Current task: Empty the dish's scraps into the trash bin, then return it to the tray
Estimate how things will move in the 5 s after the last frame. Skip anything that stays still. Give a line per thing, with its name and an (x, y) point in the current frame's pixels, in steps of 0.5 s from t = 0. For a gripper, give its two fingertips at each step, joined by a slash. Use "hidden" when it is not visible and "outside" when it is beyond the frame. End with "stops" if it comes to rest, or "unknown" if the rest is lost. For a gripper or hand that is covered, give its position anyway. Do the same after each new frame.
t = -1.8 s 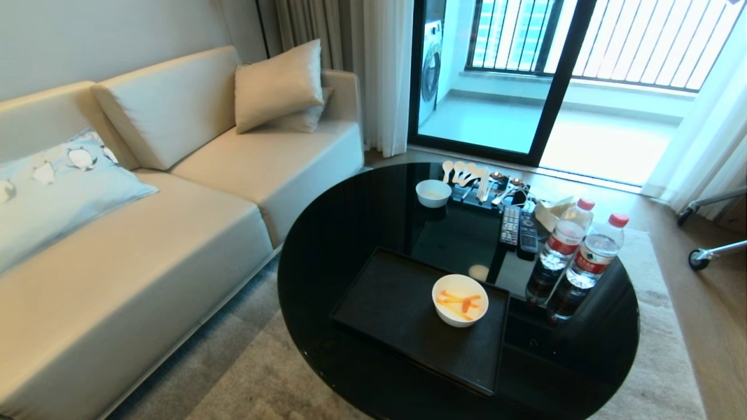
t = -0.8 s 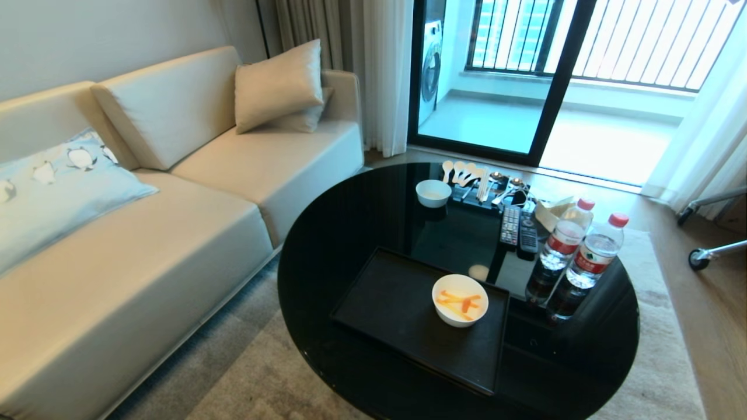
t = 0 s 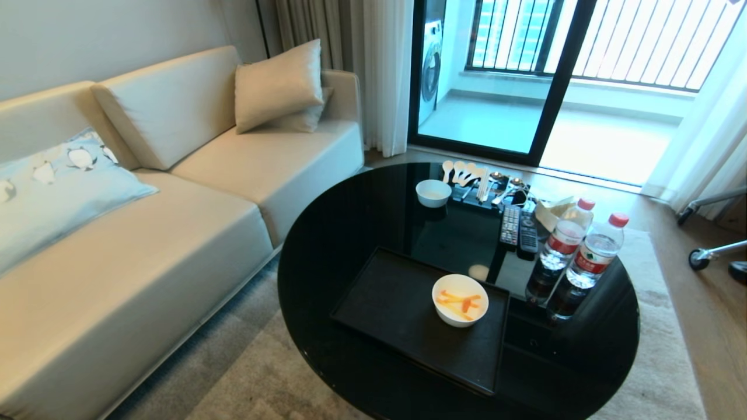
robot's right gripper: (719, 266)/(721, 266) (590, 237)/(591, 236) (524, 263)/(525, 263) (497, 279)/(498, 279) (471, 285)/(472, 286) (472, 288)/(495, 295) (474, 295)/(515, 306) (471, 302)/(517, 314) (470, 300)/(516, 312) (476, 302)/(523, 314) (471, 298)/(517, 310)

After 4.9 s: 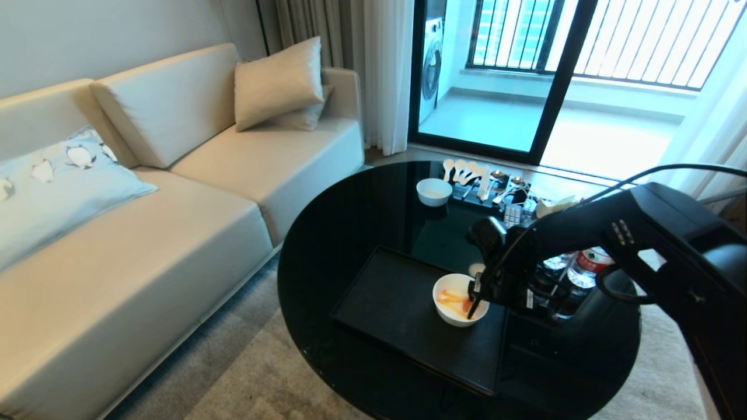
white bowl with food scraps: (460, 300) (460, 300) (460, 300) (460, 300) (459, 299) (457, 297) (462, 295) (469, 290) (494, 277) (542, 289) (610, 334)
yellow vegetable strip: (456, 310) (456, 310) (456, 310) (456, 310) (455, 309) (453, 307) (457, 304) (464, 296) (487, 283) (532, 298) (595, 347)
robot's right gripper: (472, 300)/(519, 312) (466, 301)/(512, 312) (458, 302)/(504, 312) (457, 295)/(503, 306) (464, 297)/(497, 305) (482, 305)/(483, 305) (483, 306)/(484, 306) (494, 297)/(495, 297) (518, 286)/(519, 287) (570, 293)/(571, 293) (655, 361)/(657, 362)

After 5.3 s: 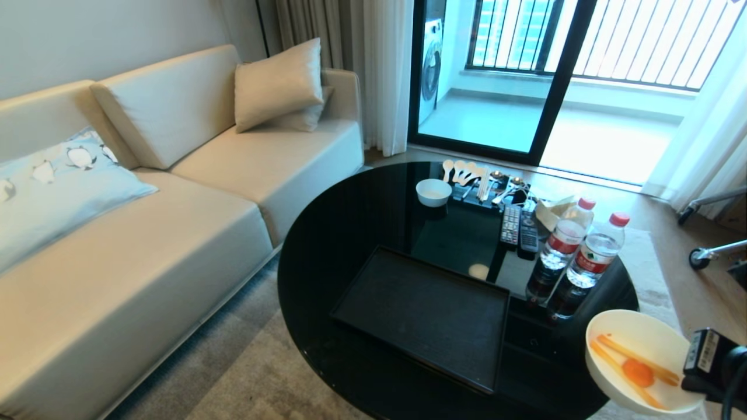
white bowl with food scraps: (645, 363) (653, 387) (657, 403) (653, 392) (652, 388) (651, 385) (651, 384) (652, 385) (654, 385) (654, 380) (654, 376)
yellow vegetable strip: (628, 378) (630, 401) (634, 417) (630, 406) (629, 402) (627, 398) (627, 398) (628, 399) (629, 399) (628, 396) (627, 393)
robot's right gripper: (682, 385)/(684, 386) (690, 414)/(692, 415) outside (690, 416)/(692, 417) (687, 408)/(689, 409) (688, 408)/(690, 409) (687, 409)/(689, 410) (687, 408)/(689, 409) (688, 409)/(690, 410) (689, 403)/(691, 404) (685, 398)/(687, 399)

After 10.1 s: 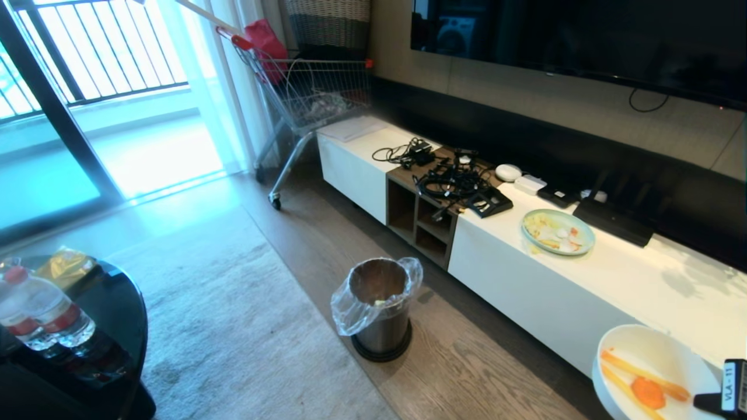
white bowl with food scraps: (658, 378) (656, 376) (656, 372) (654, 364) (651, 353) (644, 337) (635, 326) (632, 323) (618, 300) (610, 284) (602, 268)
yellow vegetable strip: (635, 394) (634, 392) (636, 390) (637, 382) (635, 368) (628, 353) (619, 341) (616, 338) (603, 314) (594, 297) (587, 284)
robot's right gripper: (694, 401)/(696, 402) (693, 399)/(695, 400) (693, 393)/(695, 394) (691, 385)/(693, 386) (687, 363)/(689, 364) (679, 346)/(681, 347) (669, 336)/(671, 336) (666, 333)/(667, 334) (651, 310)/(653, 311) (641, 289)/(642, 289) (634, 274)/(635, 275)

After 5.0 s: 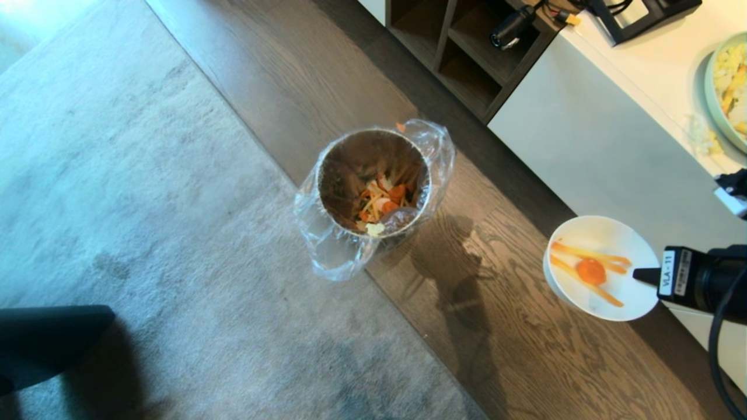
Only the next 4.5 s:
white bowl with food scraps: (602, 268) (560, 206) (499, 149) (450, 143) (425, 126) (406, 114) (387, 103) (375, 106) (366, 100) (358, 76)
yellow vegetable strip: (587, 284) (546, 222) (487, 167) (445, 157) (421, 136) (405, 134) (388, 131) (380, 185) (376, 201) (376, 201)
robot's right gripper: (634, 274)/(635, 275) (598, 213)/(600, 214) (529, 148)/(531, 148) (480, 136)/(481, 135) (455, 106)/(456, 105) (436, 74)/(438, 73) (411, 65)/(413, 63) (408, 81)/(410, 80) (384, 76)/(385, 74) (389, 31)/(391, 28)

